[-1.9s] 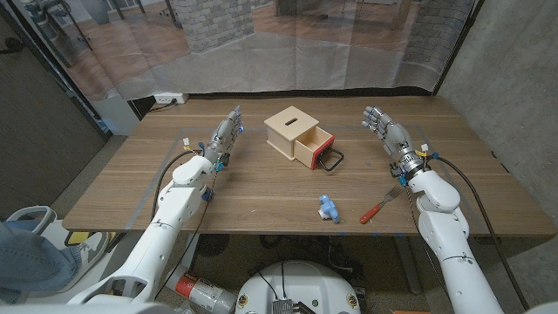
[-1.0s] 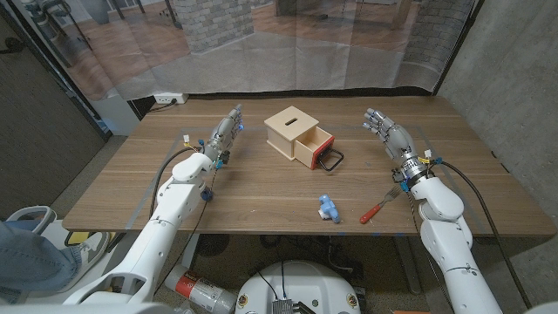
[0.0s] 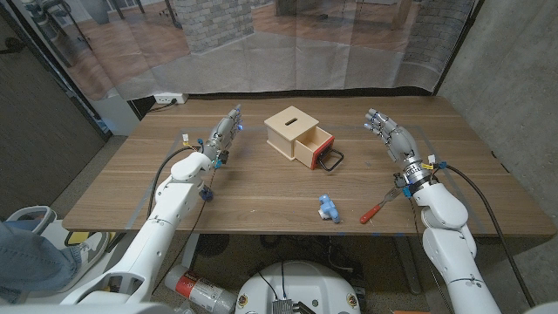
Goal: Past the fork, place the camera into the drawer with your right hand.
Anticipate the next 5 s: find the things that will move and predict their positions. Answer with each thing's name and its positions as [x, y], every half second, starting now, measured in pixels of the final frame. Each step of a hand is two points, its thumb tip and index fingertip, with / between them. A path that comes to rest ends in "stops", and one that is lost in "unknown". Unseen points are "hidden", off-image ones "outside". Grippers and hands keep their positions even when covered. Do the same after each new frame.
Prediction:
right hand: [376, 122]/[371, 111] [375, 123]/[371, 112] [374, 124]/[369, 113] [372, 126]/[367, 115] [371, 128]/[365, 118] [371, 131]/[364, 120] [370, 134]/[363, 124] [368, 138]/[362, 127] [364, 141]/[358, 131] [359, 144]/[354, 130] [357, 154]/[350, 135]

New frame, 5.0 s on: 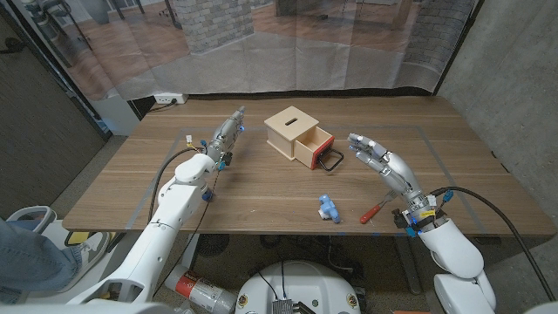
right hand: [357, 154]/[350, 135] [350, 162]/[344, 141] [343, 168]/[339, 143] [336, 173]/[334, 147] [330, 179]/[328, 151] [325, 185]/[324, 155] [321, 191]/[320, 161] [317, 195]/[316, 164] [316, 200]/[314, 169] [315, 205]/[313, 173] [315, 210]/[312, 177]

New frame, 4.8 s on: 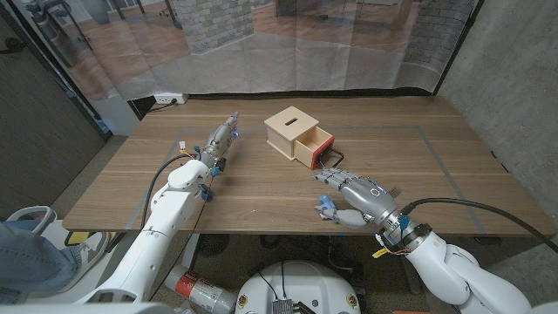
right hand: [315, 208]/[312, 176] [316, 212]/[312, 178] [320, 215]/[314, 180] [324, 218]/[316, 181] [324, 219]/[316, 183] [323, 220]/[316, 186] [323, 222]/[317, 189] [323, 224]/[318, 193] [324, 220]/[320, 196] [325, 217]/[322, 199] [324, 215]/[322, 198]

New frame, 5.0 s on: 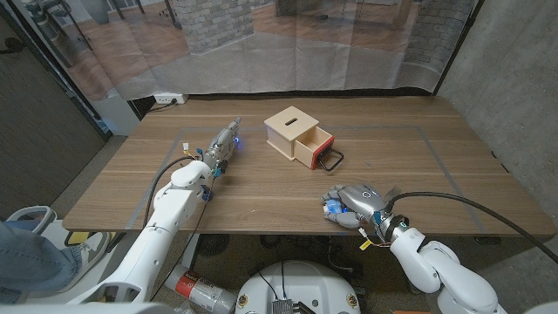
blue toy camera: [334, 208] [334, 203] [333, 197] [334, 190] [337, 182] [338, 176] [339, 169] [342, 162] [344, 155] [343, 149] [340, 143]
right hand: [324, 215]/[322, 198] [326, 209]/[322, 193] [327, 203]/[321, 186] [329, 197]/[322, 180] [331, 190]/[324, 173] [333, 184]/[325, 167] [334, 178]/[325, 160] [336, 170]/[327, 154] [339, 163]/[329, 147] [338, 156]/[328, 141] [335, 150]/[326, 135]

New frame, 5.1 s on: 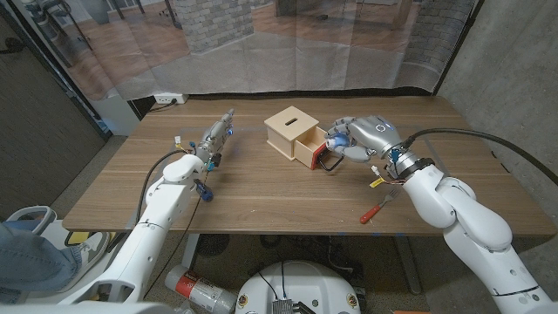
blue toy camera: [339, 142] [336, 138] [330, 134] [324, 131] [320, 128] [317, 127] [314, 126] stops
right hand: [334, 149]/[325, 134] [330, 146]/[322, 131] [325, 142]/[317, 127] [321, 139]/[312, 124] [316, 135]/[308, 122] [313, 133]/[305, 121] [310, 132]/[303, 120] stops

